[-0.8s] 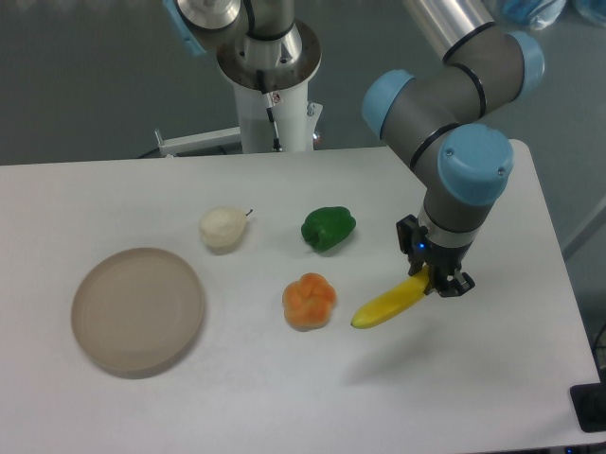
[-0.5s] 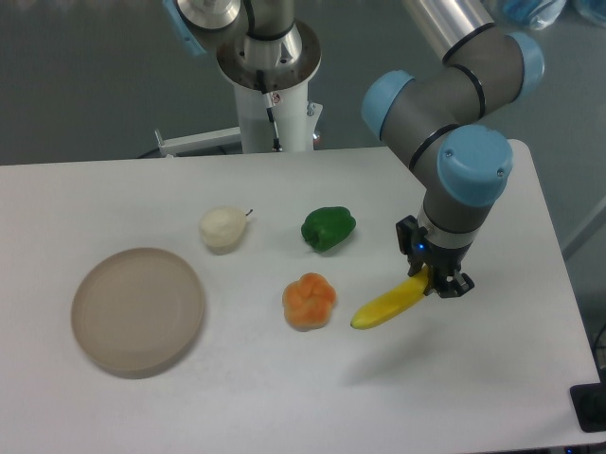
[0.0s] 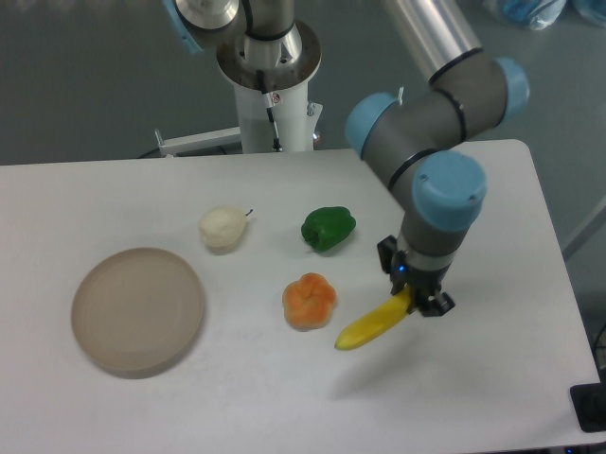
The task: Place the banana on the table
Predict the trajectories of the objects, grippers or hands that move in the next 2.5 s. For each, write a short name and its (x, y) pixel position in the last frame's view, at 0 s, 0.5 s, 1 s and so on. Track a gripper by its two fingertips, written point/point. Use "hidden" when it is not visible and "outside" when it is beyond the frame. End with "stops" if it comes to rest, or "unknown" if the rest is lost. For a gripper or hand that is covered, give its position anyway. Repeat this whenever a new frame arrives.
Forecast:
yellow banana: (381, 318) (340, 323) (299, 327) stops
robot gripper: (396, 292)/(411, 311) (355, 311)/(370, 332) (313, 330)/(329, 353) (338, 295)/(370, 336) (380, 260)/(419, 310) (414, 246)/(453, 296)

